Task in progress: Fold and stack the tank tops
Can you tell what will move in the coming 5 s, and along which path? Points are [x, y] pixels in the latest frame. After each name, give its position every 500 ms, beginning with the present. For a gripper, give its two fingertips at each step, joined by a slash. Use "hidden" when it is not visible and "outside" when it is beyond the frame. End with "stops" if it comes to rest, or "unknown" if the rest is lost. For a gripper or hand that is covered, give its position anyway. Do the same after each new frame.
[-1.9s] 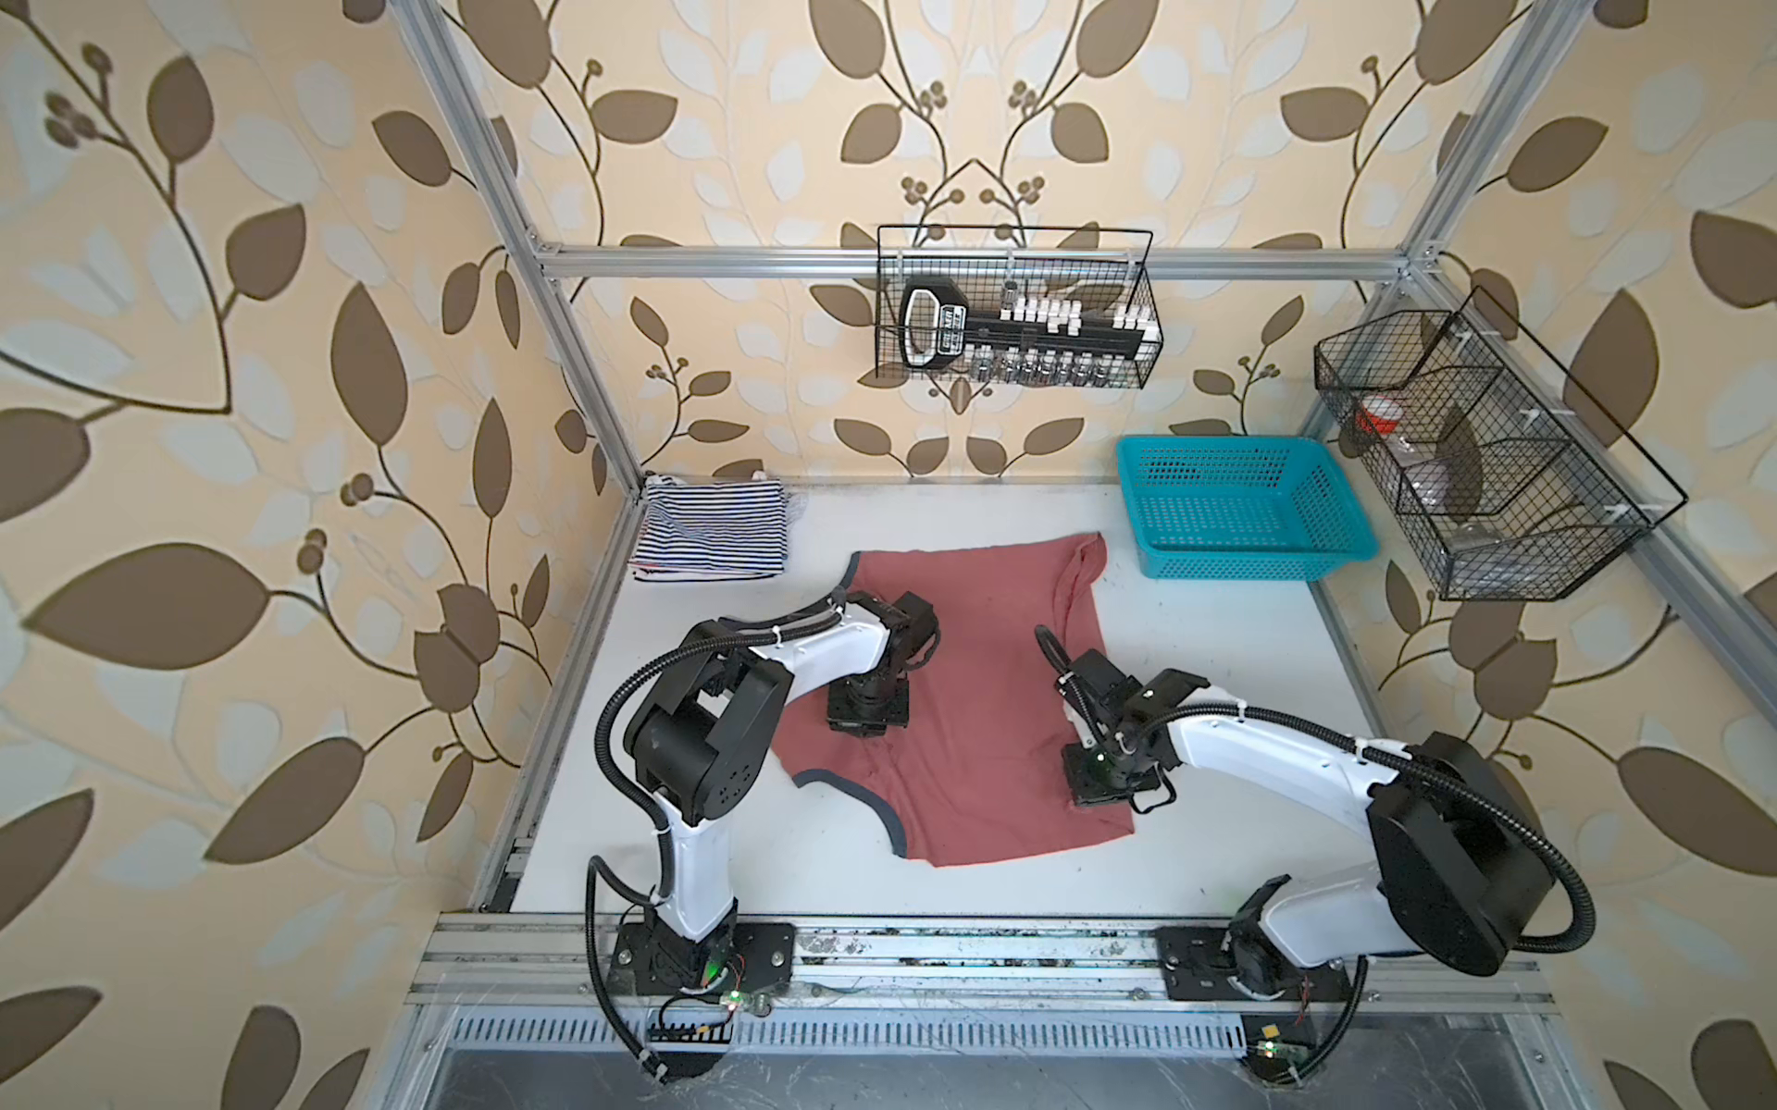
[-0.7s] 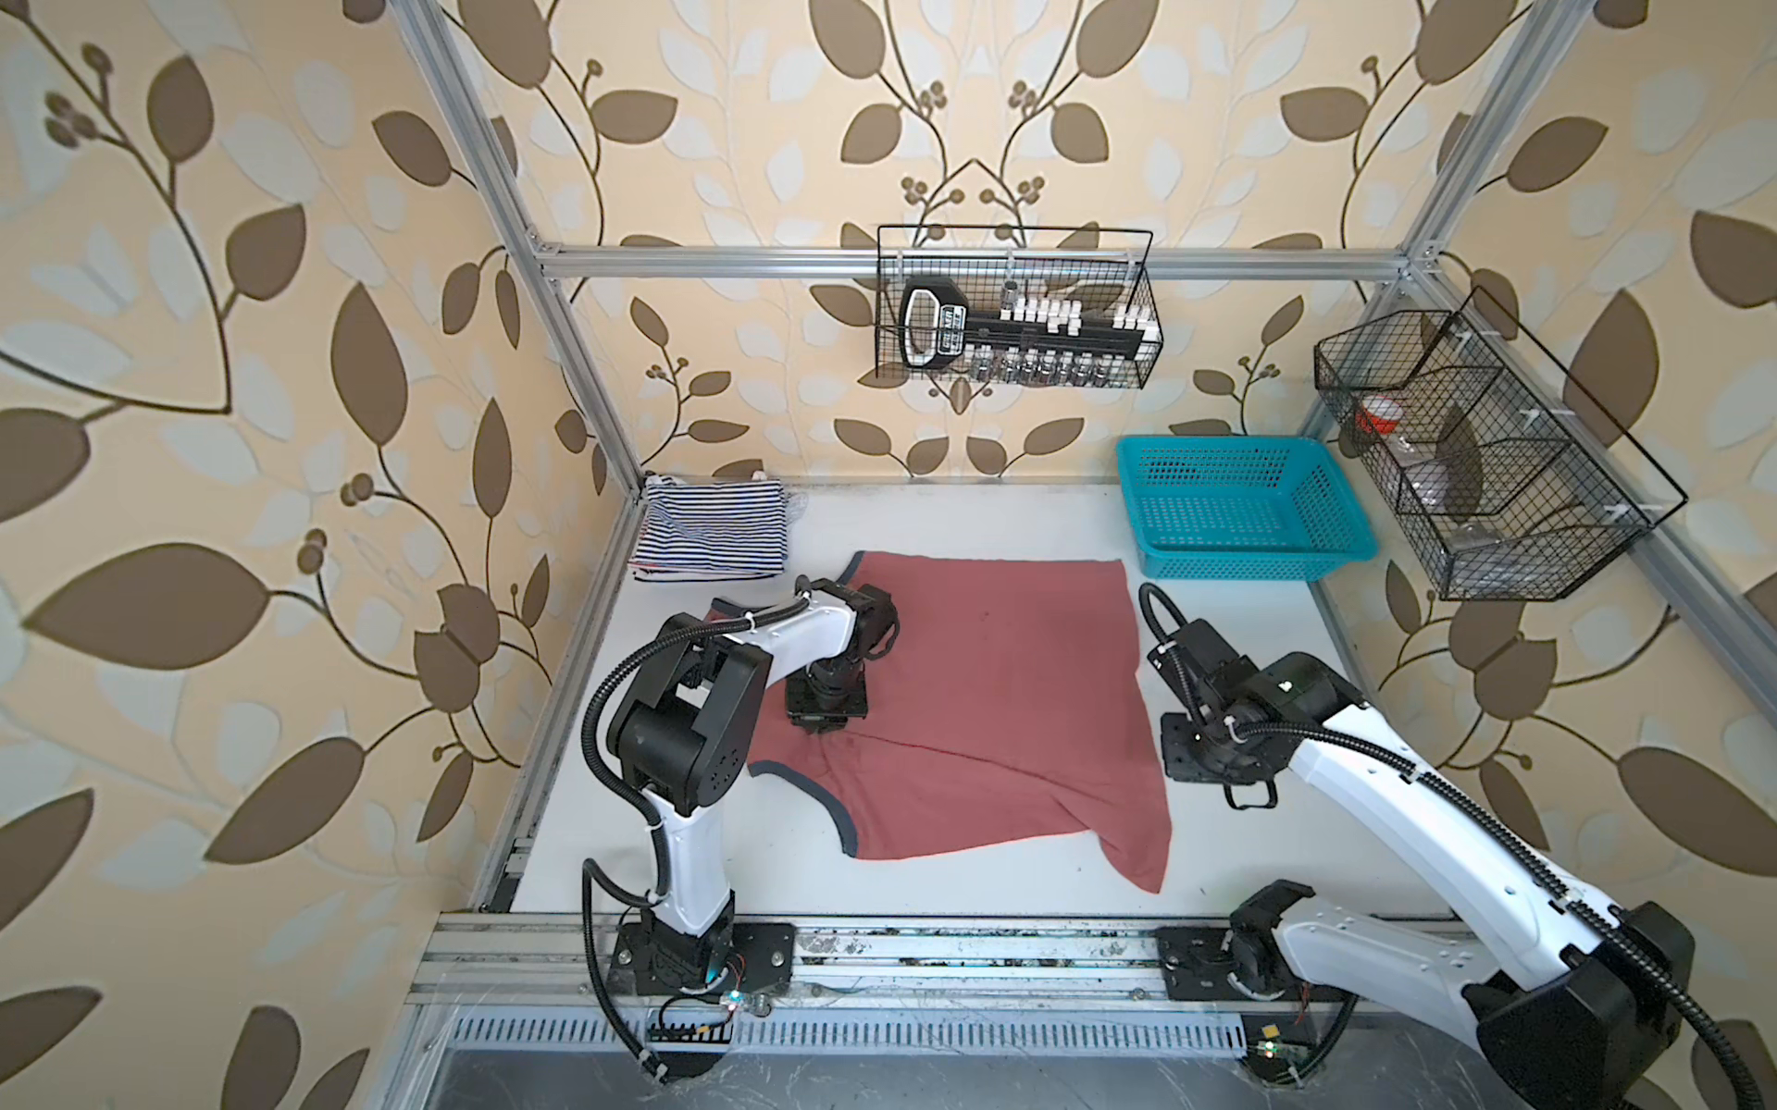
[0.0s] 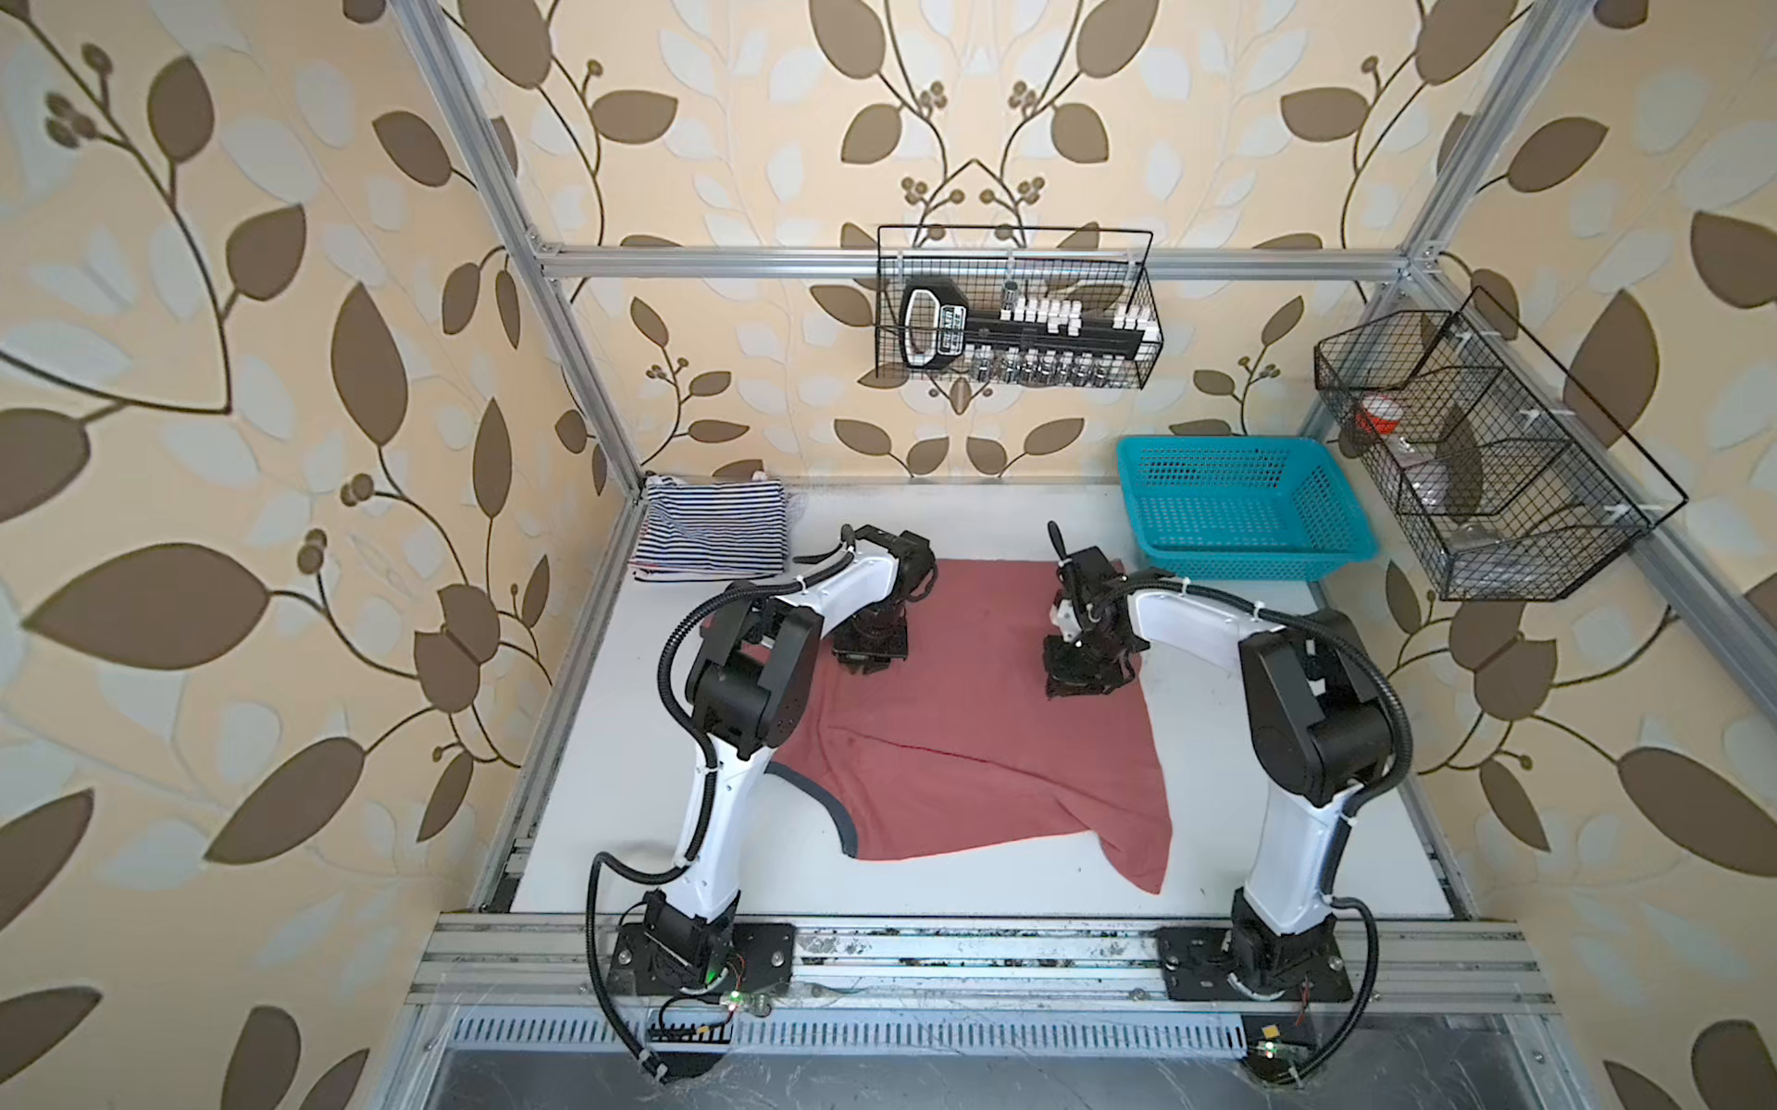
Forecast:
robot's left gripper: [856, 671]/[866, 672] [862, 650]/[876, 651] [715, 609]/[750, 600] [669, 694]/[705, 680] [705, 740]/[737, 724] [729, 733]/[757, 715] [722, 734]/[746, 718] [760, 726]/[785, 708] [772, 714]/[804, 688] [788, 701]/[818, 680] [806, 677]/[813, 673]
robot's right gripper: [1048, 691]/[1060, 692] [1049, 649]/[1058, 650] [935, 665]/[959, 658] [796, 745]/[821, 726] [781, 777]/[807, 755] [794, 769]/[795, 769] [829, 694]/[829, 694] [825, 676]/[825, 676] [829, 667]/[829, 668] [839, 676]/[839, 676] [854, 679]/[854, 679]

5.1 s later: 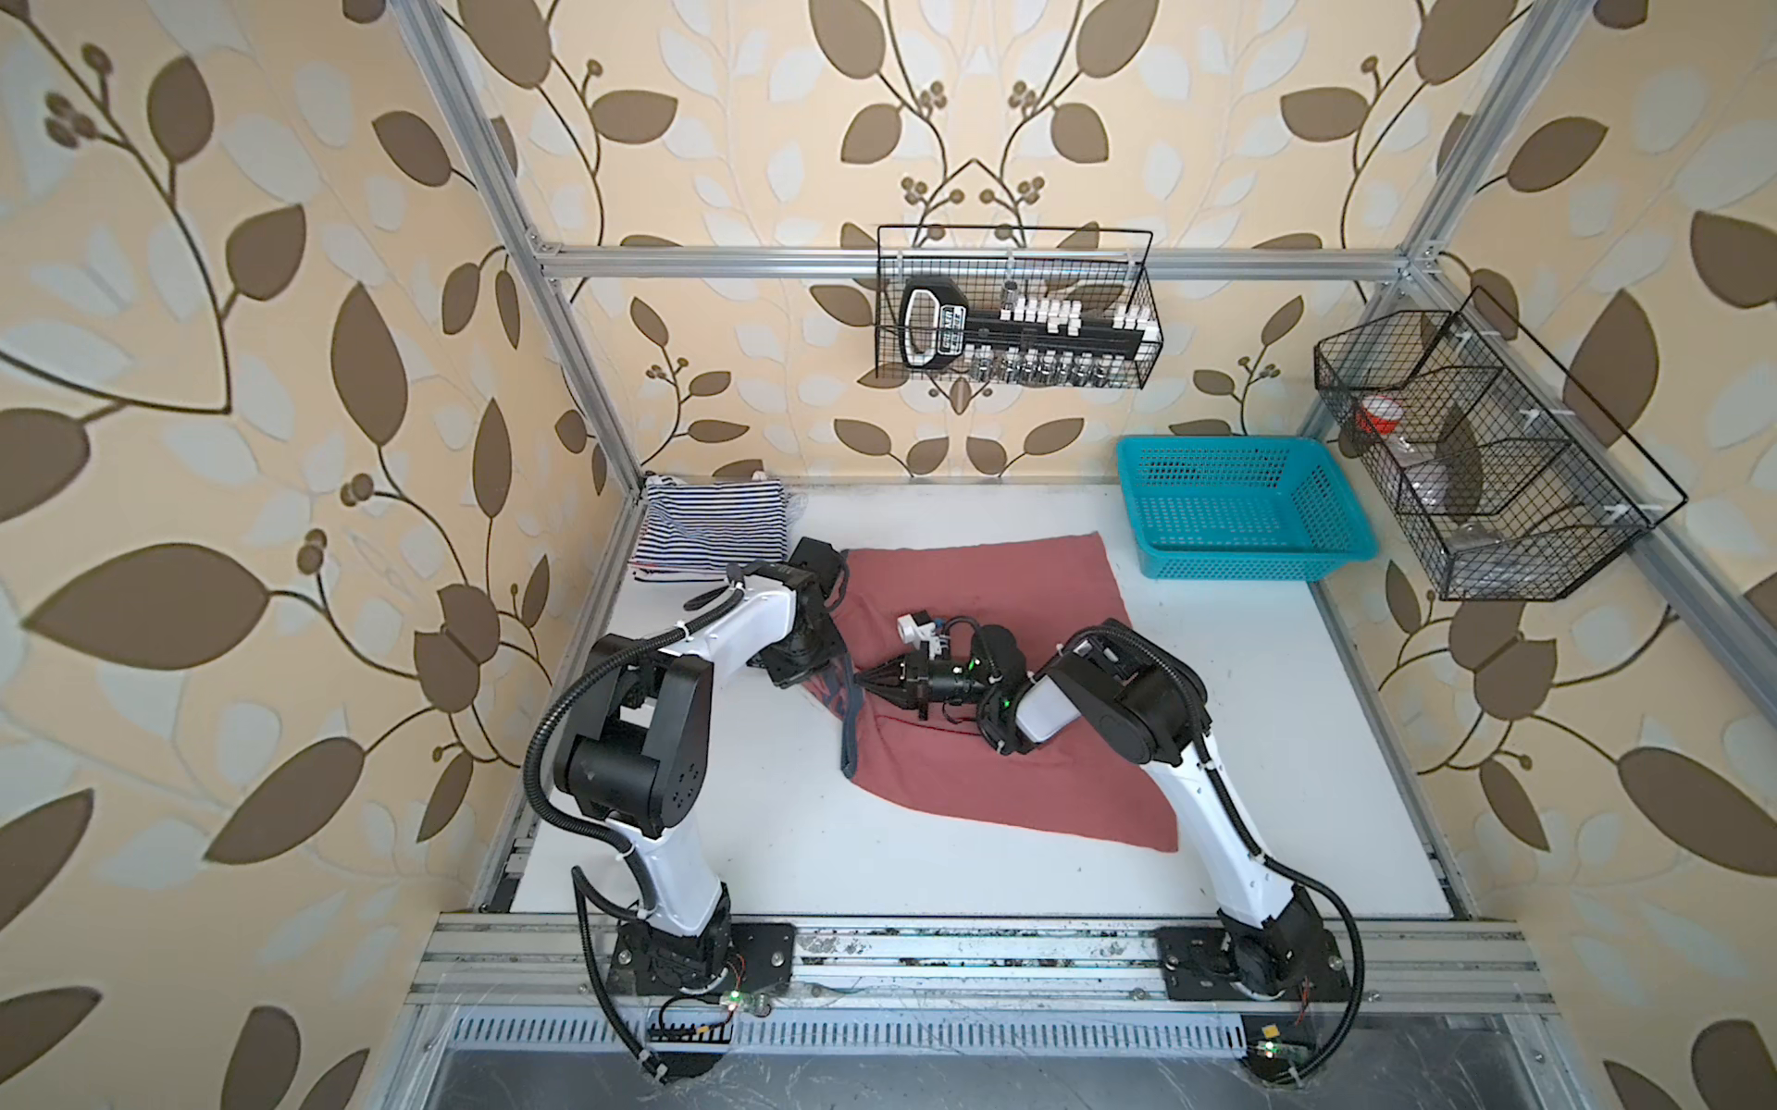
red tank top with grey trim: [994, 691] [986, 692] [973, 697] [963, 699] [954, 702] stops
robot's left gripper: [806, 672]/[811, 670] [774, 699]/[783, 698] [757, 714]/[774, 715] [727, 743]/[754, 743] [714, 730]/[750, 728] [737, 715]/[738, 715] [735, 710]/[736, 710] [734, 654]/[735, 654] [722, 611]/[731, 611] [686, 529]/[718, 522] [798, 766]/[834, 766]
robot's right gripper: [857, 679]/[857, 679] [852, 686]/[853, 692] [852, 703]/[853, 708] [872, 718]/[873, 722] [904, 683]/[906, 686] [990, 671]/[993, 671] [1033, 715]/[1036, 715] [1064, 749]/[1070, 749] [1062, 750]/[1072, 749] [1061, 731]/[1079, 730] [1132, 774]/[1159, 775]

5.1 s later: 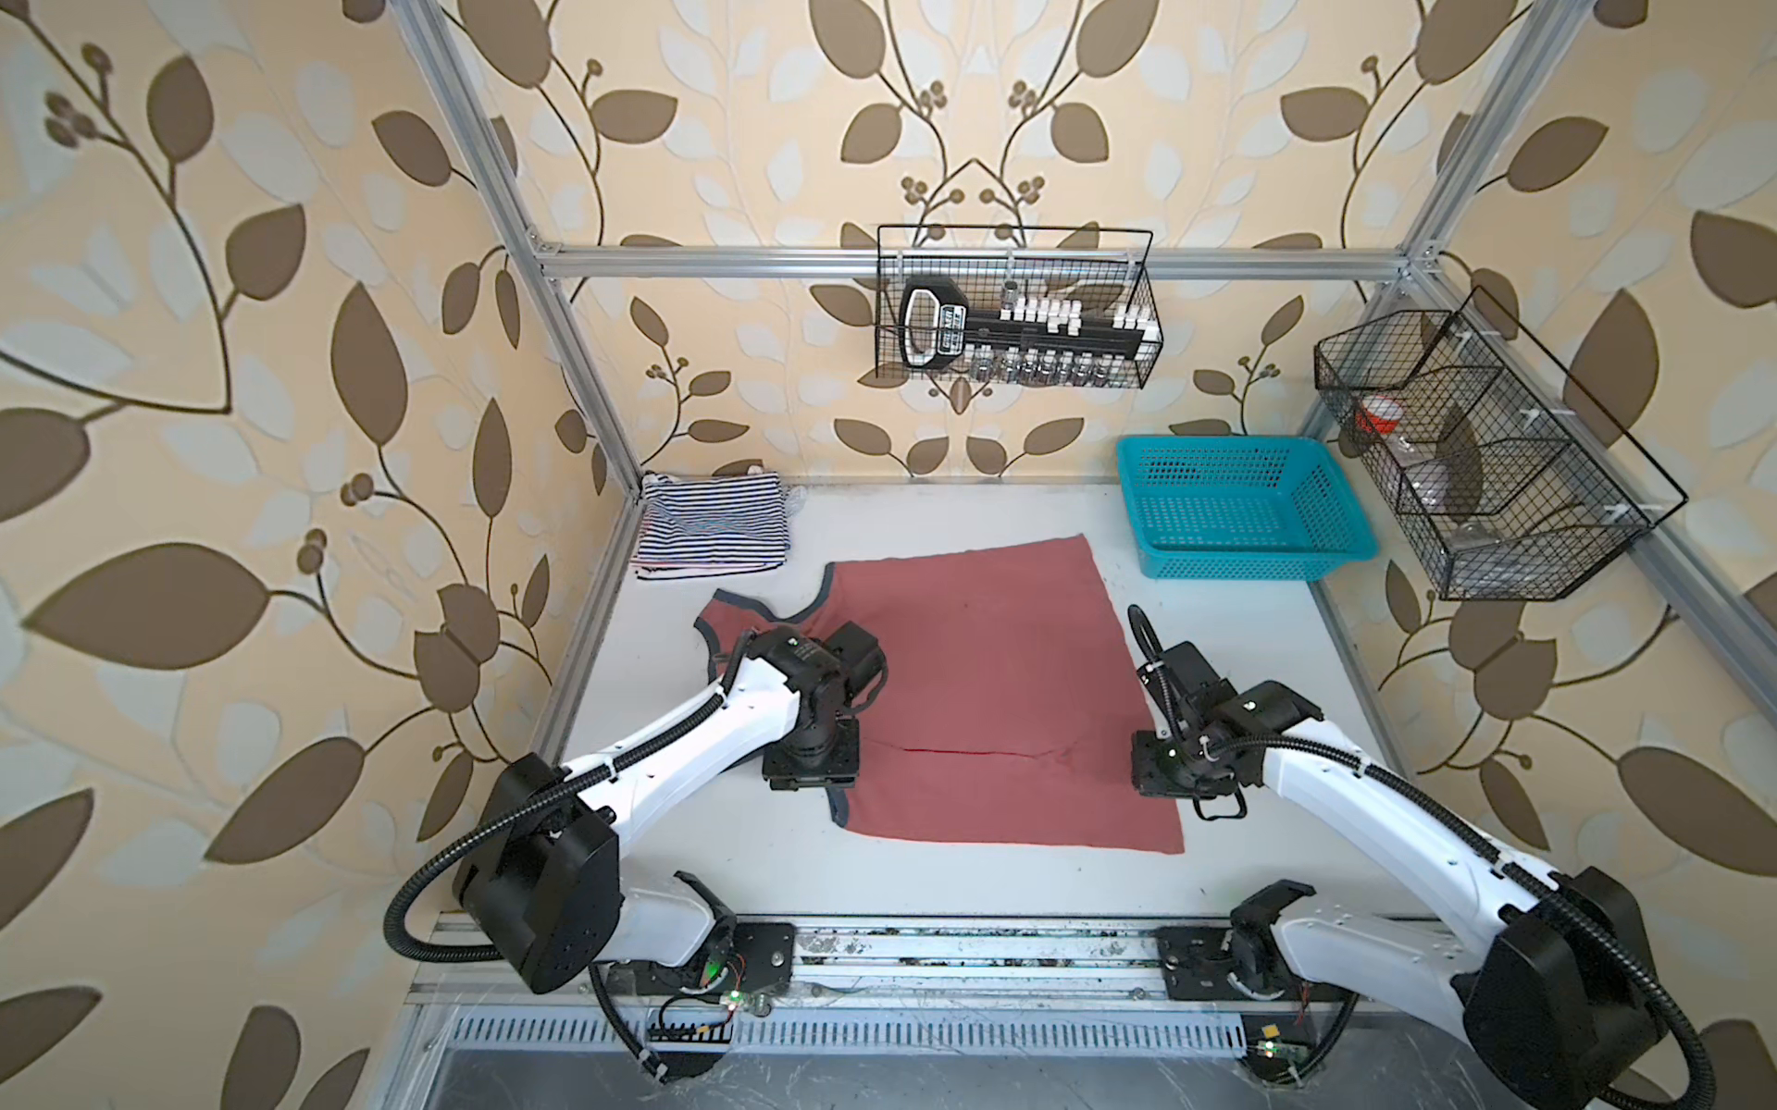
robot's left gripper: [800, 785]/[838, 784] [807, 823]/[852, 821] [813, 829]/[851, 824] [836, 829]/[839, 829] [827, 837]/[829, 837] [817, 863]/[820, 863] [815, 800]/[817, 799] [825, 739]/[827, 739] [833, 714]/[835, 714] [828, 713]/[834, 713] [796, 648]/[843, 643]
robot's right gripper: [1136, 780]/[1164, 782] [1160, 815]/[1189, 823] [1156, 835]/[1188, 843] [1168, 844]/[1173, 845] [1168, 833]/[1168, 833] [1163, 822]/[1164, 822] [1166, 777]/[1167, 777] [1155, 729]/[1155, 729] [1142, 709]/[1143, 710] [1123, 695]/[1139, 697] [1126, 656]/[1154, 660]

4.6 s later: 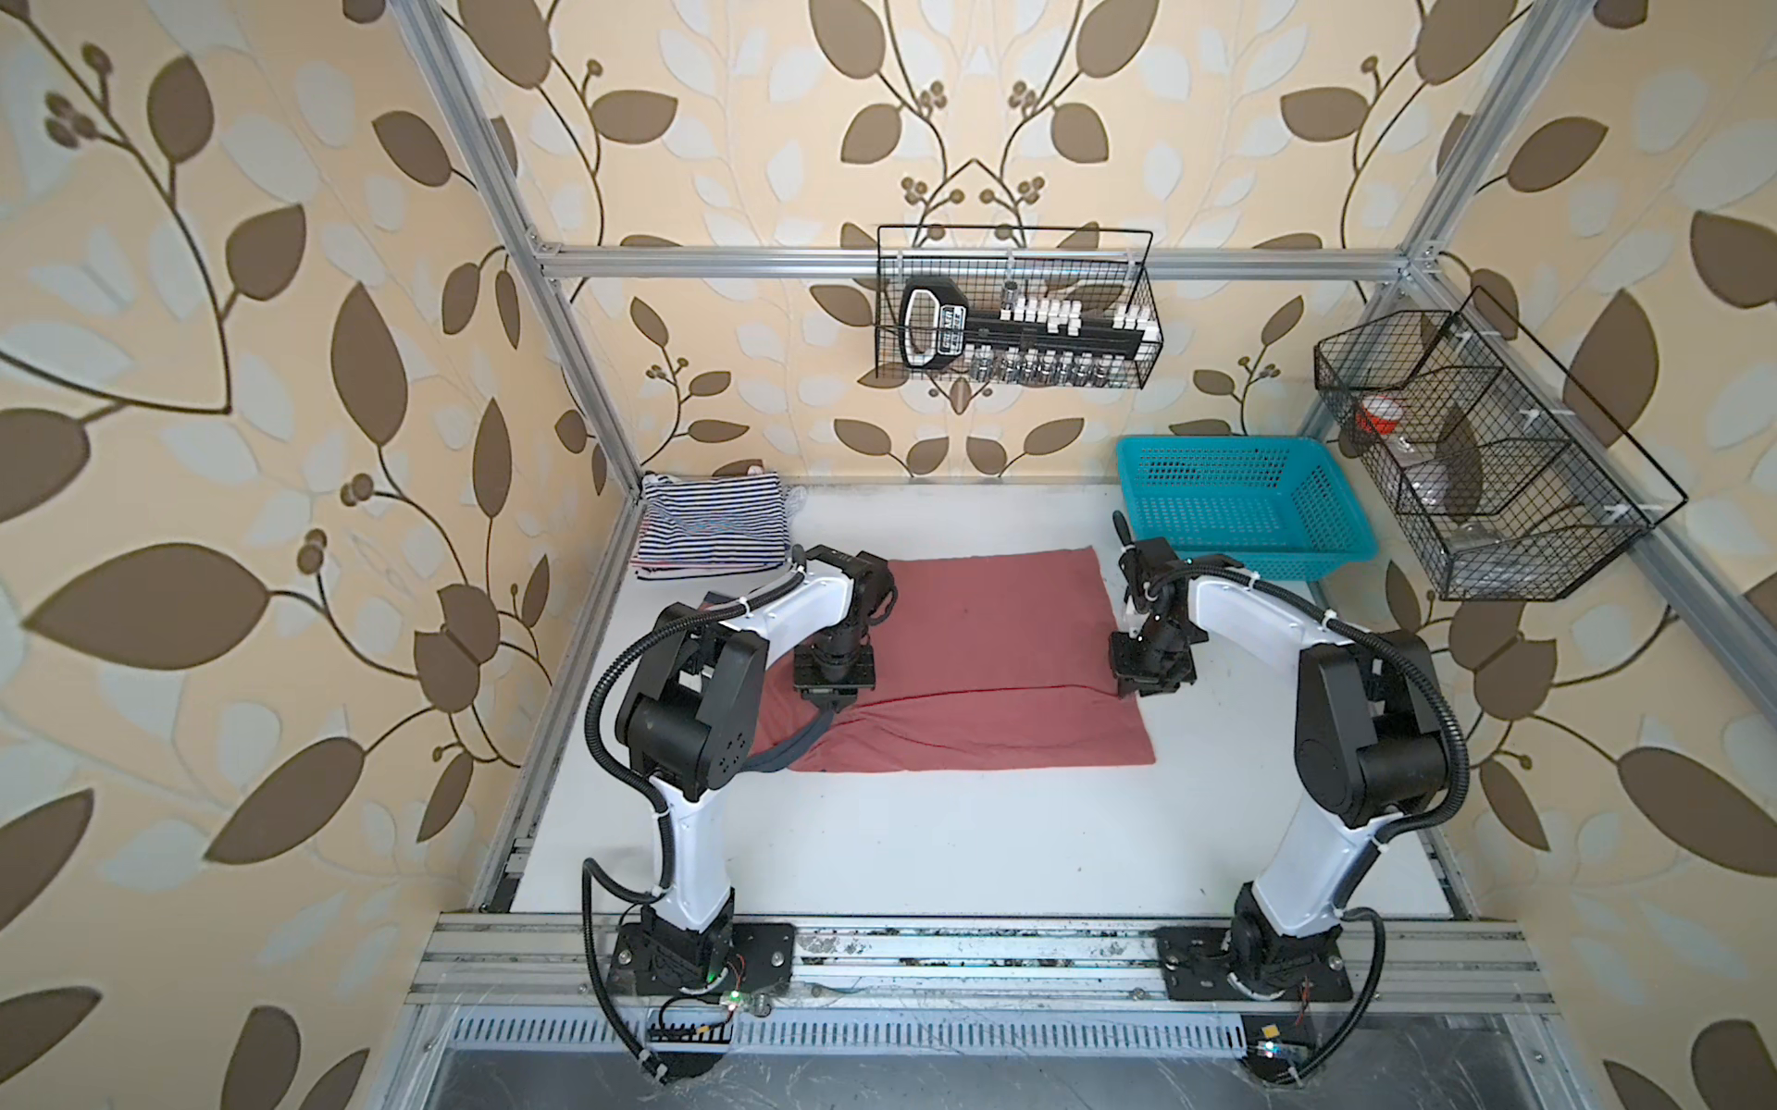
red tank top with grey trim: [936, 666] [934, 668] [933, 669] [933, 671] [931, 677] [924, 698] [917, 720] stops
robot's left gripper: [825, 709]/[835, 709] [789, 645]/[837, 640] [811, 753]/[826, 750] [832, 759]/[846, 756] [819, 771]/[839, 768] [807, 815]/[832, 814] [826, 706]/[865, 704] [809, 594]/[849, 592] [812, 580]/[850, 575] [821, 599]/[854, 594] [820, 603]/[848, 599]
robot's right gripper: [1121, 691]/[1139, 693] [1129, 653]/[1157, 656] [1097, 730]/[1097, 730] [1091, 737]/[1091, 737] [1102, 758]/[1106, 758] [1112, 797]/[1120, 798] [1108, 734]/[1121, 736] [1085, 614]/[1111, 617] [1083, 590]/[1105, 592] stops

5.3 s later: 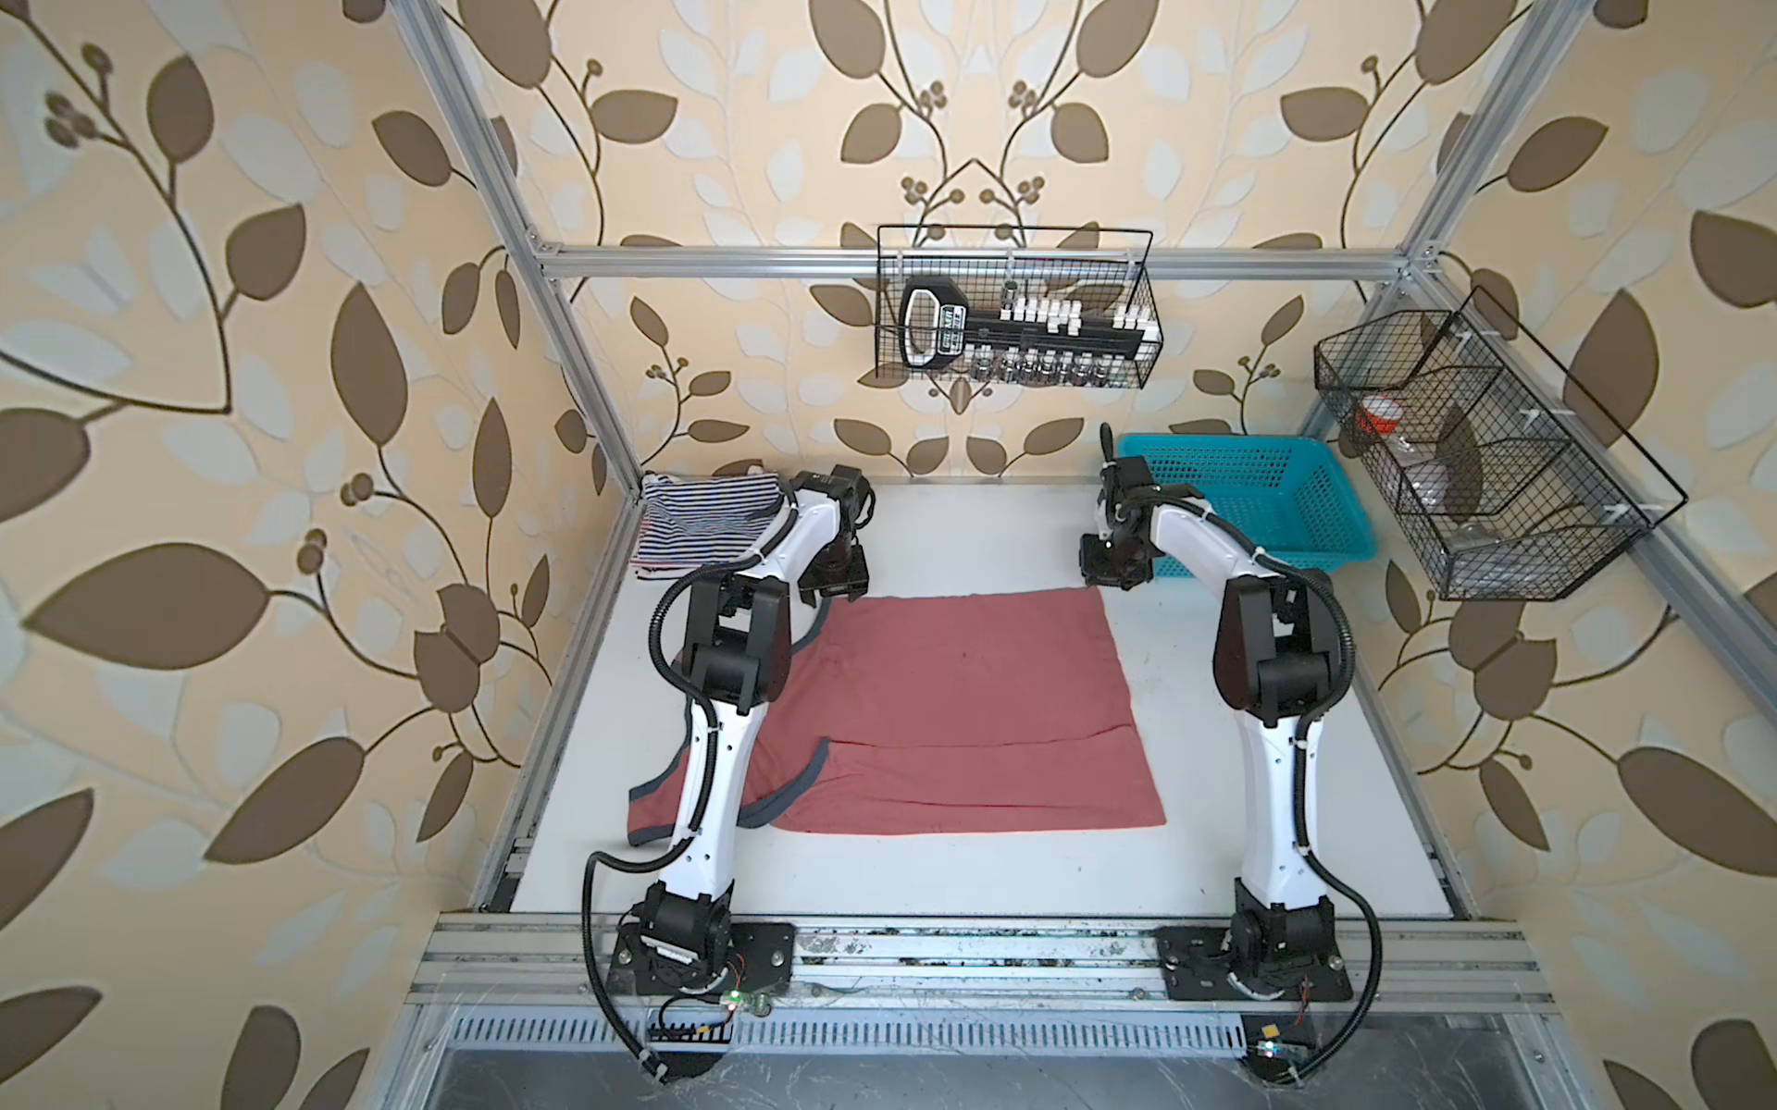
robot's left gripper: [816, 603]/[849, 598] [816, 601]/[841, 597] [817, 601]/[840, 596] [821, 599]/[839, 596] [831, 598]/[833, 597] [822, 595]/[824, 595] [827, 646]/[828, 646] [811, 699]/[826, 701] [807, 680]/[835, 681] [828, 693]/[848, 694] [810, 725]/[830, 726]
robot's right gripper: [1089, 580]/[1101, 581] [1082, 592]/[1096, 592] [1088, 588]/[1105, 588] [1087, 588]/[1098, 588] [1090, 586]/[1090, 586] [1105, 587]/[1106, 587] [1122, 642]/[1123, 642] [1135, 693]/[1136, 693] [1130, 696]/[1150, 696] [1073, 691]/[1084, 691] [1071, 721]/[1077, 721]

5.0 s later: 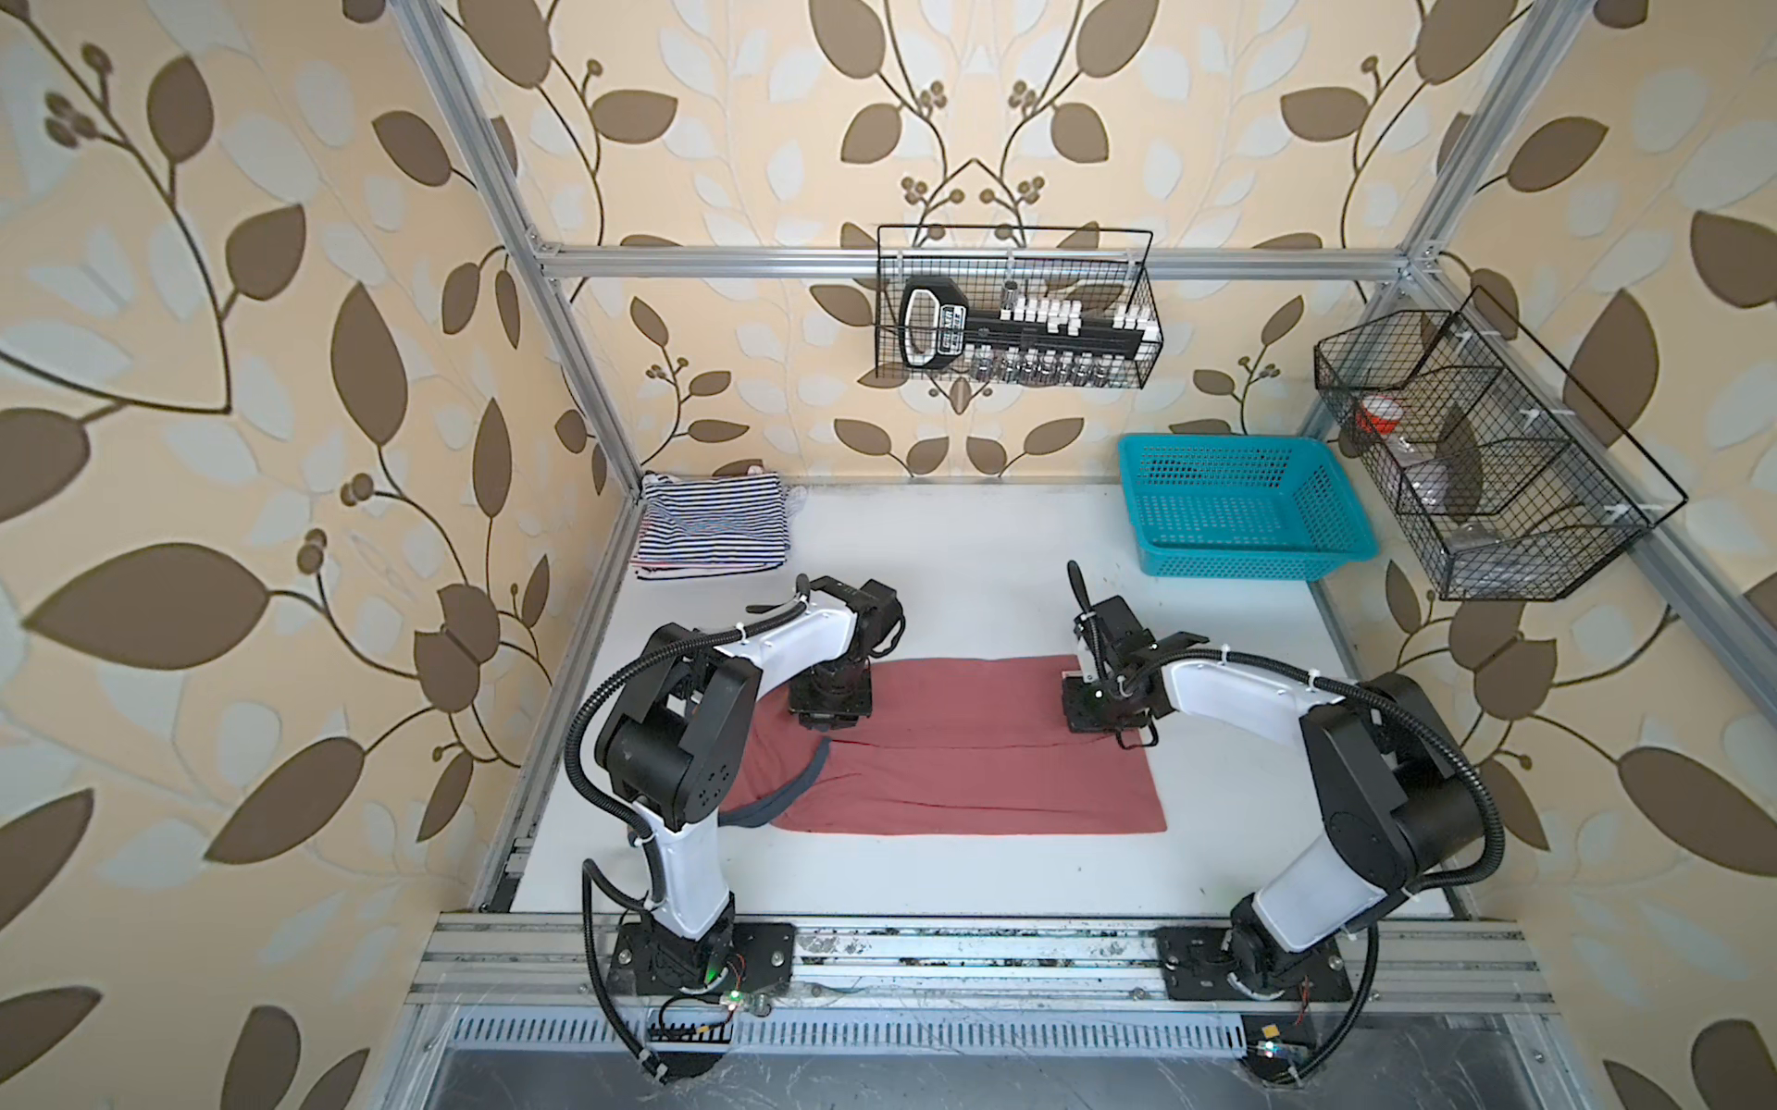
red tank top with grey trim: [908, 746] [908, 746] [908, 746] [919, 749] [944, 733] [983, 672] [969, 674] stops
robot's left gripper: [810, 725]/[830, 726] [830, 664]/[850, 664] [836, 704]/[842, 704] [862, 699]/[862, 699] [912, 671]/[913, 672] [982, 609]/[983, 609] [1004, 581]/[1005, 581] [983, 585]/[1005, 584] [951, 518]/[986, 516] [850, 778]/[890, 783] [848, 844]/[892, 839]
robot's right gripper: [1071, 721]/[1077, 721] [1061, 686]/[1068, 686] [1050, 709]/[1056, 708] [1085, 750]/[1093, 750] [1092, 759]/[1101, 759] [1073, 768]/[1084, 769] [980, 802]/[991, 803] [993, 823]/[1010, 824] [1017, 783]/[1041, 784] [1081, 838]/[1105, 838] [1070, 848]/[1097, 849]

